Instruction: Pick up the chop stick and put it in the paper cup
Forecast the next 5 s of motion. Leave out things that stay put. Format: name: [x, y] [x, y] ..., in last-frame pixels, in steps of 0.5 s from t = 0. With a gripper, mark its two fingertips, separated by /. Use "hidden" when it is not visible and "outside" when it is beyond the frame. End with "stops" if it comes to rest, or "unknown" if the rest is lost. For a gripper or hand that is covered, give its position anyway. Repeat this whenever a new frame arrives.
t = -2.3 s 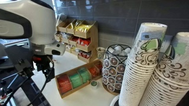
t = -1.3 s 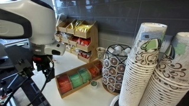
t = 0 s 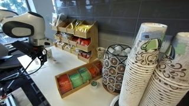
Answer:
gripper: [42, 65]/[34, 60] [42, 65]/[34, 60] [42, 65]/[33, 60] [46, 62]/[40, 58] [46, 62]/[41, 58] [43, 65]/[37, 62] [42, 67]/[37, 64] [42, 68]/[38, 64] [40, 70]/[38, 66] [40, 71]/[38, 67] [41, 69]/[40, 68]

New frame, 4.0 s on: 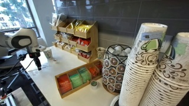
thin wooden chopstick: [37, 69] [37, 69] [37, 69] [37, 69] [38, 68] [38, 64] [36, 59] [34, 52] [38, 45] [41, 42] [43, 41]
gripper: [40, 70]/[38, 66] [40, 71]/[38, 67] [41, 69]/[40, 68] [41, 68]/[41, 68] [42, 67]/[41, 66] [41, 63]/[41, 63] [39, 58]/[38, 57] [36, 49]/[36, 49] [39, 43]/[38, 43] [41, 40]/[41, 40] [43, 39]/[42, 39]

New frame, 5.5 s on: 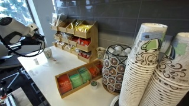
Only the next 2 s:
thin wooden chopstick: [44, 43] [47, 46] [48, 48] [48, 50] [48, 50]
gripper: [44, 41]/[43, 41] [45, 43]/[45, 43] [50, 46]/[45, 46] [50, 44]/[42, 45] [46, 42]/[38, 43]

